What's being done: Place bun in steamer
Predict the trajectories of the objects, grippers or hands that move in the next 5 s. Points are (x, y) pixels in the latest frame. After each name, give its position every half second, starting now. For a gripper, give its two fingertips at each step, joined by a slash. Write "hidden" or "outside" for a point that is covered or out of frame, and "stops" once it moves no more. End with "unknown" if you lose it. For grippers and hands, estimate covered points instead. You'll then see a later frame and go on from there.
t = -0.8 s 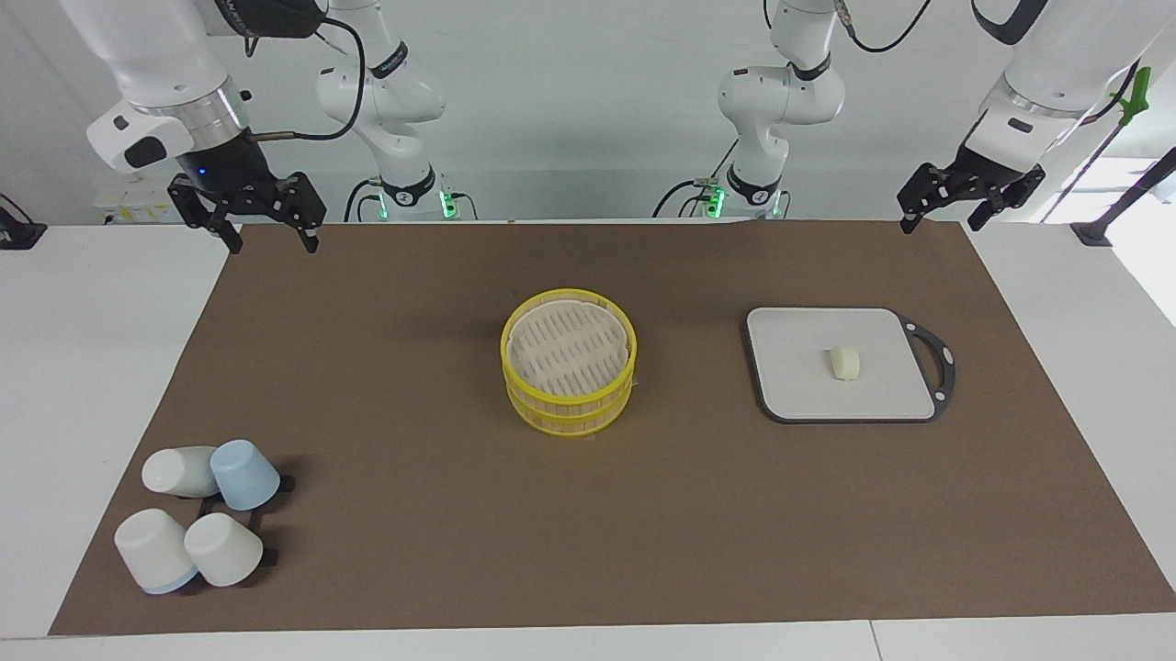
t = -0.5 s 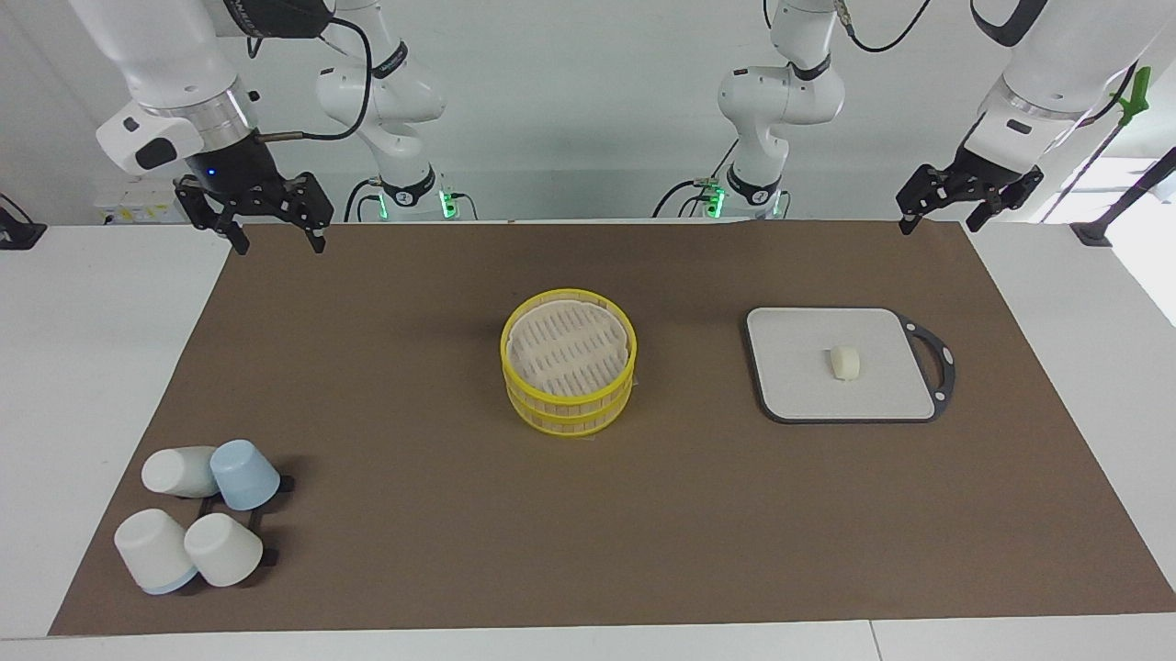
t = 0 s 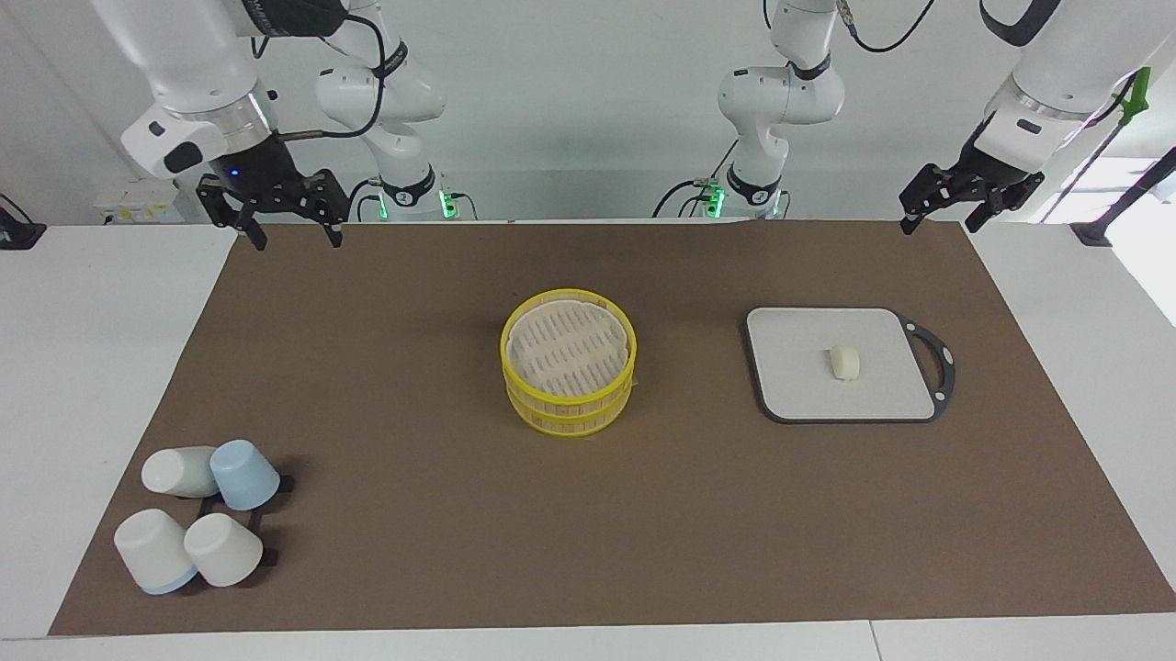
yellow-rimmed steamer lid: (570, 351) (570, 351) (570, 351) (570, 351) (561, 346) (446, 319) (289, 294) (208, 297) (219, 296) (228, 297) (325, 310)
small white bun: (843, 364) (843, 364) (843, 364) (843, 364) (843, 364) (843, 364) (805, 363) (675, 360) (583, 360) stops
robot's left gripper: (909, 230)/(970, 228) (906, 241)/(966, 238) (845, 317)/(898, 321) (822, 355)/(872, 361) (831, 358)/(882, 365) (822, 373)/(849, 377) (825, 373)/(834, 374) (659, 371)/(668, 369) (568, 375)/(580, 374) (556, 374)/(602, 369) (662, 334)/(714, 323)
robot's right gripper: (269, 247)/(339, 244) (517, 290)/(579, 291) (610, 347)/(665, 348) (607, 353)/(654, 352) (627, 350)/(634, 350) (553, 325)/(559, 325) (355, 283)/(361, 282) (293, 275)/(300, 274) (302, 276)/(308, 275) (306, 275)/(312, 274) (360, 297)/(366, 295)

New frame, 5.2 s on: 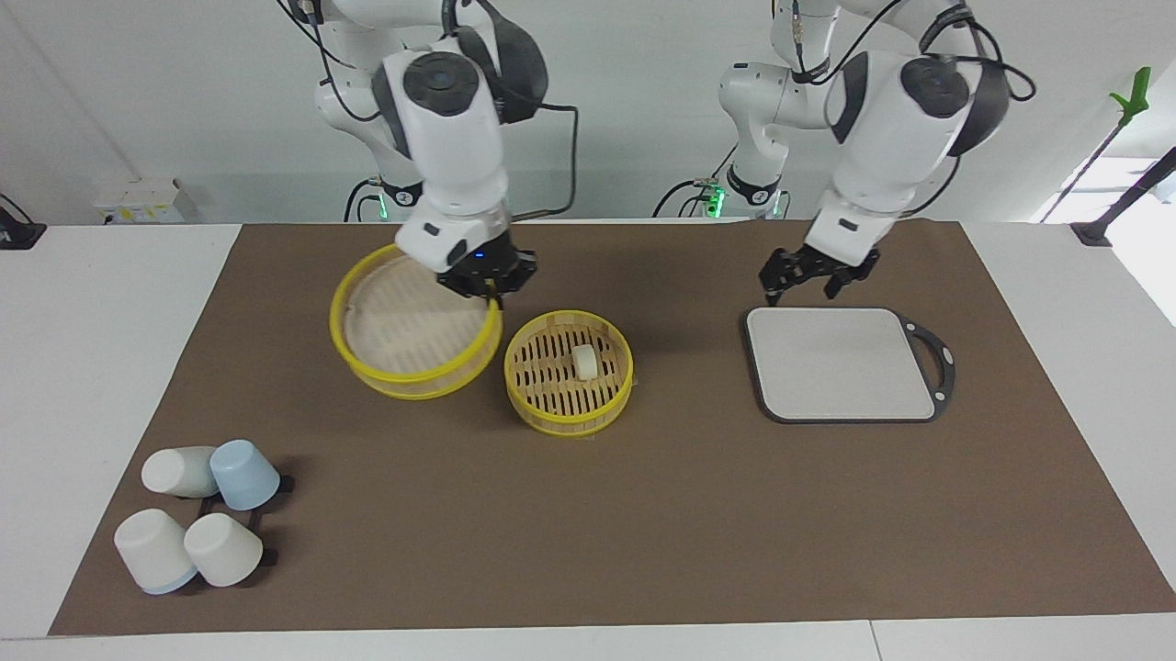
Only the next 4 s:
yellow-rimmed steamer lid: (415, 321) (535, 342) (556, 349) (567, 351) stops
robot's left gripper: (776, 303)/(831, 296) (882, 272)/(941, 266) (879, 253)/(938, 247) (883, 251)/(941, 246) (891, 239)/(950, 235) (889, 236)/(949, 233) (888, 241)/(948, 238) (881, 241)/(940, 239) (879, 238)/(937, 236)
robot's right gripper: (492, 308)/(498, 307) (606, 338)/(611, 338) (627, 344)/(632, 344) (631, 351)/(636, 351) (630, 350)/(640, 349) (526, 322)/(585, 323) (317, 237)/(383, 238) (304, 239)/(369, 241) (265, 226)/(333, 230)

